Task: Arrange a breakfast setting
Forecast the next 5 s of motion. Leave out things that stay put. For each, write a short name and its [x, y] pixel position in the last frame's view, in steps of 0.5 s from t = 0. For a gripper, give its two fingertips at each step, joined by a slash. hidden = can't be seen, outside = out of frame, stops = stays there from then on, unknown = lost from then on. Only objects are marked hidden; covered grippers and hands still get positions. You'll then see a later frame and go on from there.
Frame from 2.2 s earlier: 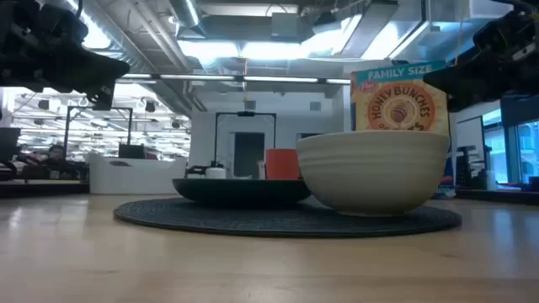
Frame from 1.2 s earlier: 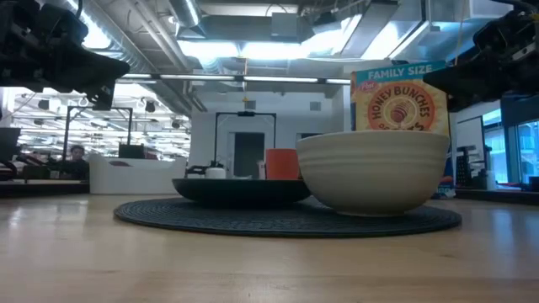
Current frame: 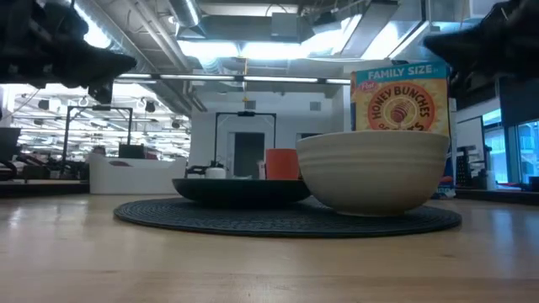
Honey Bunches of Oats cereal box: [403, 130] [403, 130] [403, 130] [403, 130] [403, 130] [403, 130] [399, 122] [394, 109] [376, 79] [355, 45] [334, 10]
robot's left gripper: [136, 60]/[136, 60] [136, 7]/[136, 7] [191, 6]/[191, 6] [243, 16]/[243, 16] [242, 36]/[245, 26] [237, 49]/[242, 33] [236, 50]/[242, 36] [237, 50]/[242, 36] [255, 27]/outside [287, 10]/outside [281, 28]/[285, 10]
robot's right gripper: [426, 32]/[426, 32] [430, 2]/[430, 2] outside outside [398, 52]/[410, 56] [396, 63]/[406, 68] [409, 93]/[413, 95] [405, 72]/[405, 72] [409, 17]/[409, 17] outside outside

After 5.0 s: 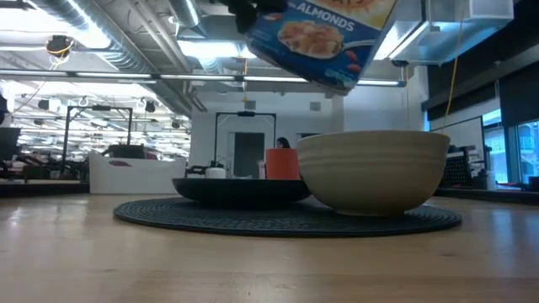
Honey Bunches of Oats cereal box: [334, 10] [322, 12] [293, 27] [276, 44] [271, 47] [267, 46] [269, 46] [271, 46] [278, 42] [285, 37] [289, 37]
robot's left gripper: [281, 28]/[285, 10] [271, 19]/[271, 19] [225, 38]/[225, 38] [206, 51]/[206, 51] [205, 50]/[205, 50] [210, 36]/[210, 36] [211, 24]/[211, 24] [224, 24]/[224, 24] [228, 14]/[228, 14] [233, 5]/[233, 5] outside

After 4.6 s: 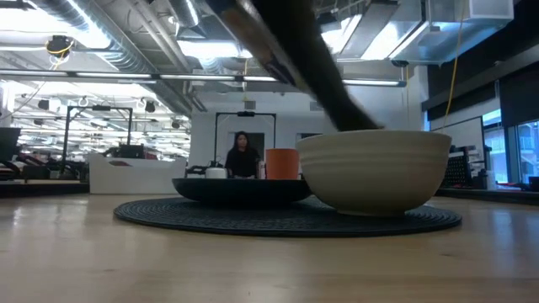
Honey Bunches of Oats cereal box: [286, 36] [290, 37] [293, 38] [294, 38] [291, 39] [284, 40] [282, 43] [282, 48] [290, 44] [294, 41] [284, 48]
robot's left gripper: outside outside outside outside [243, 2]/[243, 2] [240, 3]/[240, 3] [239, 2]/[239, 2] outside outside [248, 7]/[248, 7] [229, 29]/[229, 29]

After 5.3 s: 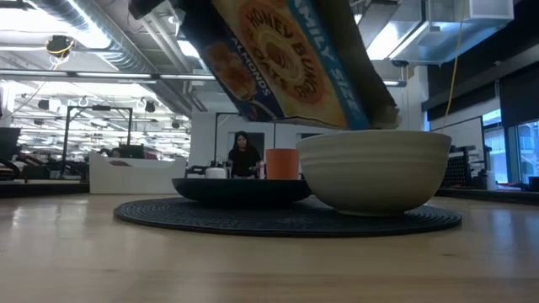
Honey Bunches of Oats cereal box: [281, 52] [267, 56] [269, 48] [274, 37] [278, 28] [277, 36] [271, 43] [263, 29] [258, 0] stops
robot's left gripper: [222, 35]/[222, 35] [204, 49]/[203, 49] [194, 36]/[194, 36] [190, 38]/[190, 38] [215, 32]/[215, 32] [201, 54]/[201, 54] [206, 79]/[206, 79] [217, 54]/[217, 54] [223, 27]/[223, 27] stops

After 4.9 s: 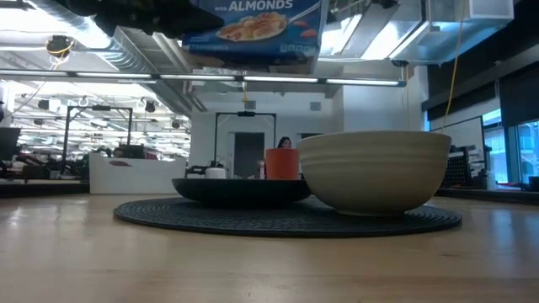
Honey Bunches of Oats cereal box: [256, 0] [256, 0] [273, 0] [318, 15] [379, 60] [401, 97] [410, 124] stops
robot's left gripper: [223, 23]/[223, 23] [224, 25]/[224, 25] [237, 41]/[237, 38] [235, 50]/[238, 38] [233, 55]/[237, 43] [234, 57]/[238, 45] [234, 56]/[238, 43] [234, 56]/[238, 43] [234, 56]/[238, 43] [258, 38]/[262, 23] [224, 42]/[230, 33]
robot's right gripper: outside outside outside outside [399, 16]/[399, 16] [422, 80]/[422, 80] [424, 96]/[425, 96] [419, 81]/[430, 83] [417, 36]/[429, 41] outside outside

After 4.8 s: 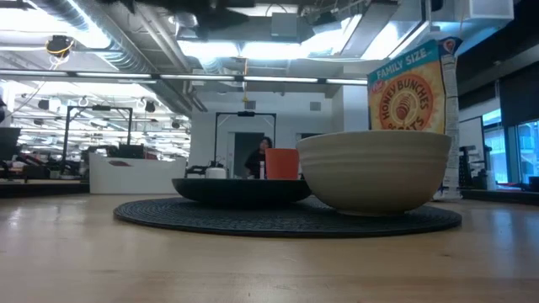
robot's left gripper: [247, 18]/[252, 6] [195, 79]/[203, 70] [202, 72]/[209, 61] [203, 71]/[210, 60] [204, 56]/[210, 43] [209, 45]/[215, 28] [209, 41]/[217, 25] [239, 26]/[244, 3] [286, 8]/outside [312, 17]/outside outside
robot's right gripper: outside outside outside/[345, 1] outside outside outside outside outside outside outside outside

